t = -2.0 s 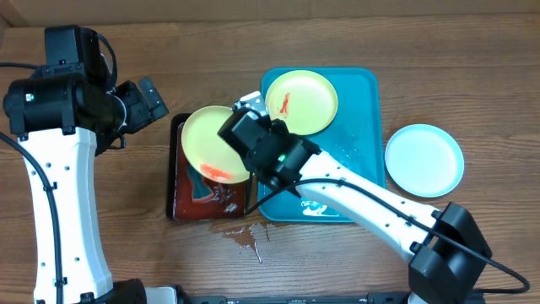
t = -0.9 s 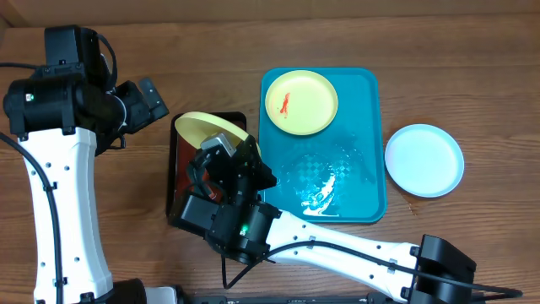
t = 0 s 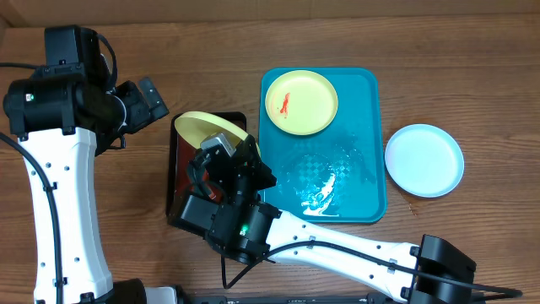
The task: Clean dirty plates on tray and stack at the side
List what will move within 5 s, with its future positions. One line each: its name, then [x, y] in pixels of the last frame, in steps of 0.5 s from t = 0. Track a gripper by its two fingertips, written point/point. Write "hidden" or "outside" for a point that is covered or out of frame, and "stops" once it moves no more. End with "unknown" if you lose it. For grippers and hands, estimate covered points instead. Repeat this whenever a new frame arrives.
yellow plate: [218, 142] [231, 132] [333, 71] [441, 124] [429, 159] [424, 160] stops
yellow plate: [301, 102] [301, 102] [301, 102] [301, 102] [301, 102] [301, 102] [301, 102] [307, 109] [325, 128] [325, 143] [321, 157]
robot's left gripper: [117, 134]/[161, 108] [117, 134]/[161, 108] [117, 134]/[161, 108] [117, 134]/[161, 108] [117, 134]/[161, 108] [117, 134]/[161, 108] [117, 134]/[161, 108] [117, 134]/[161, 108] [117, 134]/[161, 108] [118, 134]/[161, 107] [156, 146]/[194, 131]
robot's right gripper: [256, 140]/[256, 140] [279, 127]/[279, 127] [383, 93]/[383, 93] [477, 166]/[477, 166] [455, 172]/[464, 185] [387, 94]/[402, 98] [335, 95]/[355, 96] [340, 113]/[340, 113] [371, 119]/[371, 119] [355, 175]/[355, 175] [351, 165]/[360, 166]

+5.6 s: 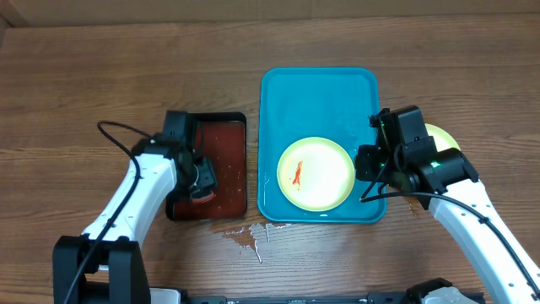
yellow plate: [316, 174] [316, 174] [316, 174] [316, 174] [316, 174] [316, 174] [316, 174] [313, 174] [305, 175] stops
green and orange sponge: [200, 183] [201, 187] [202, 190] [204, 193] [208, 191] [206, 178] [204, 165] [204, 152] [207, 138] [264, 147] [285, 166]
robot's left gripper: [186, 192]/[209, 182] [198, 198]/[199, 197] [191, 180]/[206, 175] [203, 189]/[210, 187] [206, 182]/[207, 182] [204, 156]/[205, 156] [204, 178]/[205, 178] [200, 122]/[201, 122] [207, 122]/[207, 121] [272, 122]/[272, 122] [289, 169]/[290, 169]
robot's right gripper: [357, 163]/[366, 164] [357, 163]/[367, 164] [357, 164]/[367, 165] [357, 163]/[367, 165] [376, 159]/[383, 161] [370, 162]/[379, 165] [365, 170]/[373, 172] [359, 166]/[369, 168] [342, 180]/[343, 180] stops

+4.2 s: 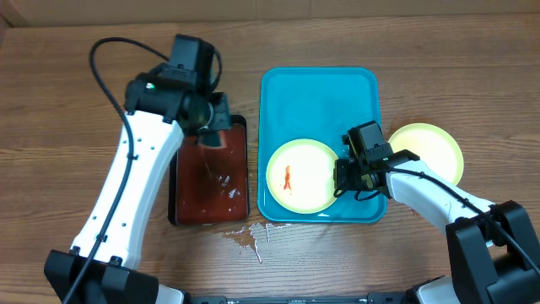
green and orange sponge: [212, 133] [299, 156] [276, 173] [277, 181] [279, 188] [281, 190] [284, 191] [286, 191] [275, 180] [298, 171] [293, 171]
robot's left gripper: [215, 119]/[215, 119] [300, 144]/[300, 144] [272, 166]/[272, 166] [303, 169]/[303, 169] [284, 186]/[284, 186] [271, 166]/[272, 166] [315, 174]/[316, 174] [283, 184]/[283, 184] [264, 172]/[264, 172] [303, 162]/[303, 162] [309, 182]/[309, 182]

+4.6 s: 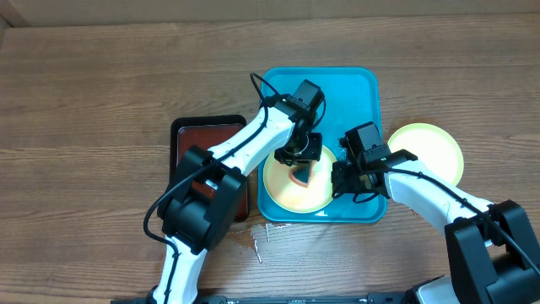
yellow plate: [301, 176] [301, 177] [301, 178] [300, 178] [300, 178] [300, 175] [293, 161] [259, 153] [233, 148] stops
green and orange sponge: [302, 170] [290, 171] [279, 173] [258, 176] [232, 180] [211, 182] [211, 179] [211, 179] [211, 179] hidden hidden
robot's left gripper: [310, 163]/[310, 163] [303, 184]/[303, 184] [269, 175]/[269, 175] [277, 150]/[278, 150] [207, 140]/[207, 140] [192, 175]/[222, 169] [156, 137]/[200, 120] [133, 144]/[178, 122] stops
robot's right gripper: [339, 183]/[339, 183] [339, 182]/[339, 182] [338, 182]/[339, 182] [338, 182]/[339, 182] [338, 182]/[339, 182] [341, 186]/[341, 186] [332, 145]/[332, 145] [282, 137]/[282, 137] [273, 143]/[273, 142] [268, 146]/[268, 146] [269, 145]/[269, 145]

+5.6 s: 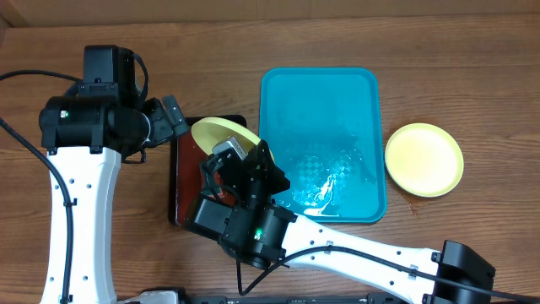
yellow plate: [233, 147] [231, 146] [232, 146] [307, 101] [444, 131] [428, 158] stops
robot's right gripper: [268, 145]/[268, 145] [267, 144]/[267, 144] [272, 142]/[272, 142] [353, 110]/[353, 110] [469, 164]/[469, 164] [451, 180]/[458, 192] [426, 139]/[440, 150] [374, 153]/[413, 153] [372, 151]/[411, 153] [393, 134]/[440, 127] [403, 165]/[452, 160]

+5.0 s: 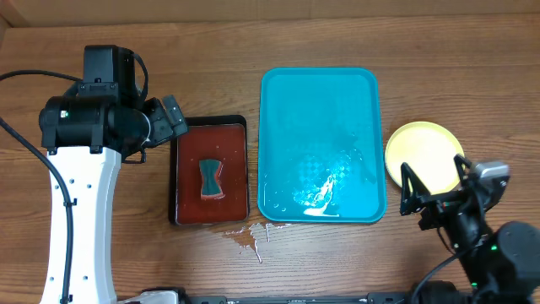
robot's left gripper: [133, 145]/[178, 122] [133, 145]/[178, 123] [133, 145]/[178, 123] [133, 145]/[178, 123] [133, 145]/[178, 123] [125, 117]/[174, 97] [120, 139]/[174, 134] [141, 166]/[190, 168] [155, 173]/[199, 175] [160, 178]/[202, 179] [160, 178]/[202, 179]
robot's right gripper: [403, 165]/[452, 160] [392, 172]/[437, 163] [385, 173]/[428, 165] stops

